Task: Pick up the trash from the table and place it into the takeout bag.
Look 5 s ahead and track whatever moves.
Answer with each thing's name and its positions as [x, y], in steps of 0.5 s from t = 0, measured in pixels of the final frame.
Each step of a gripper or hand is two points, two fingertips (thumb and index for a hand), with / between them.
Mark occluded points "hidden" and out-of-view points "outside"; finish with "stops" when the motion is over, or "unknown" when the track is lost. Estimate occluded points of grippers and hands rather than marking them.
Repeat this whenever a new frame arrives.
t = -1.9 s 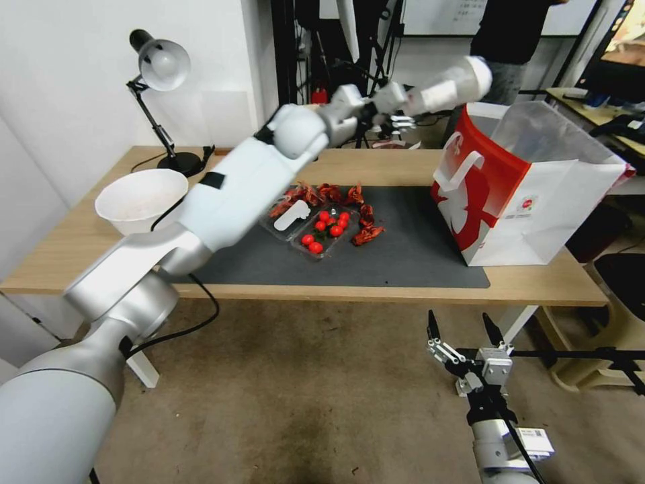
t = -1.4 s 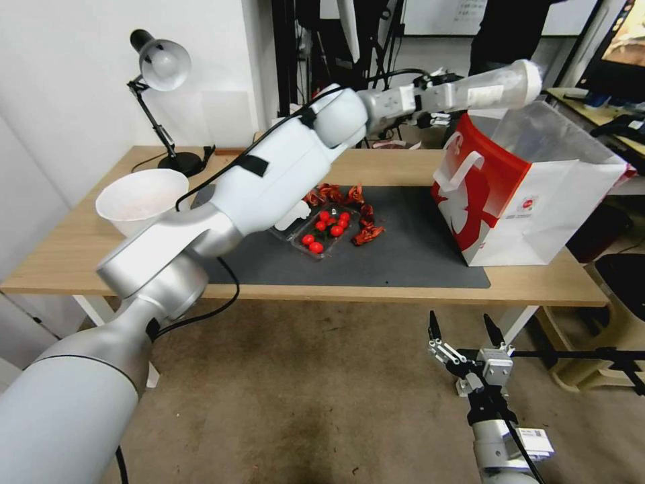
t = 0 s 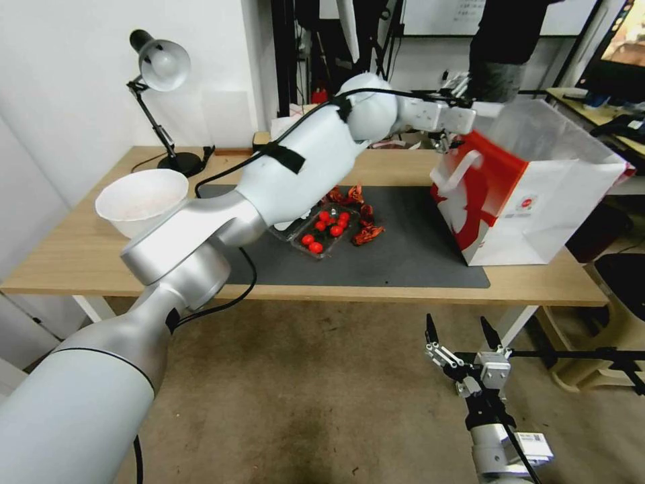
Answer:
robot's left gripper: [479, 88]/[465, 140] [392, 108]/[417, 142] [300, 129]/[339, 143] [250, 181]/[293, 192] [220, 245]/[265, 251] [193, 276]/[242, 276] [195, 273]/[243, 272] [200, 248]/[247, 246] [219, 217]/[261, 214] [235, 164]/[272, 163] [244, 175]/[278, 175]

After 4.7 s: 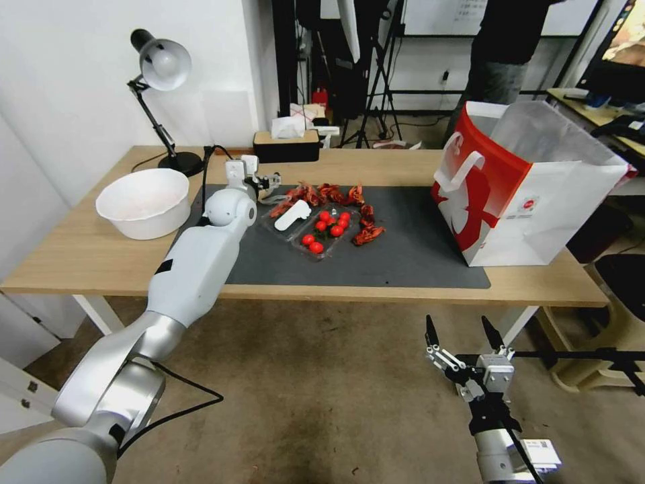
bun in plastic wrap: [259, 189] [259, 189] [259, 189] [274, 172] [313, 131] [351, 90] [424, 74] [491, 77] [525, 100] [518, 127] [514, 143]
robot's left gripper: [244, 165]/[279, 164] [246, 179]/[279, 178] [237, 185]/[270, 184] [246, 189]/[261, 188] [280, 145]/[283, 145] [352, 83]/[355, 85] [445, 64]/[447, 68] [503, 61]/[502, 66] [527, 107]/[525, 111] [523, 134]/[516, 142] [516, 104]/[493, 141]

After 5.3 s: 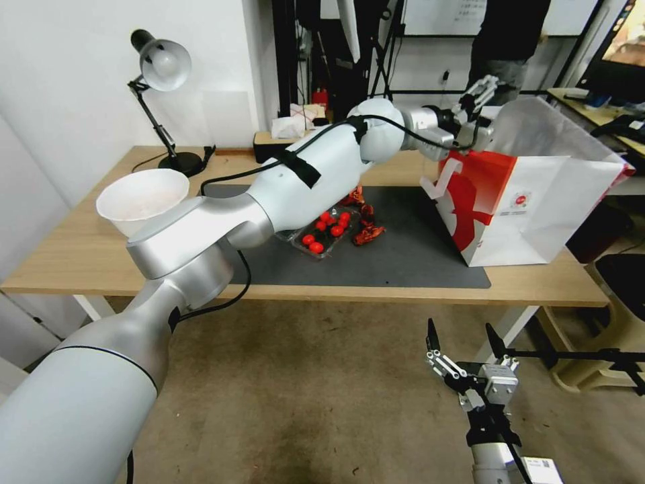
person's hand: [540, 41]/[540, 46] outside outside outside outside [509, 73]/[509, 79] [509, 71]/[509, 77] [506, 72]/[506, 78] [507, 71]/[507, 77] [521, 73]/[520, 79] [537, 81]/[535, 87]
robot's left gripper: [515, 78]/[497, 134] [470, 50]/[500, 95] [439, 77]/[478, 108] [358, 89]/[402, 101] [283, 123]/[326, 129] [233, 182]/[277, 184] [203, 234]/[248, 232] [197, 252]/[244, 250] [188, 270]/[236, 267] [186, 290]/[234, 288] [188, 300]/[235, 297]
robot's right gripper: [486, 324]/[431, 320] [484, 322]/[429, 319] [483, 322]/[429, 319] [481, 320]/[428, 318] [479, 319]/[426, 318] [473, 320]/[421, 320] [469, 321]/[417, 322] [470, 320]/[417, 321] [467, 316]/[416, 318] [463, 310]/[414, 313] [459, 307]/[411, 311]

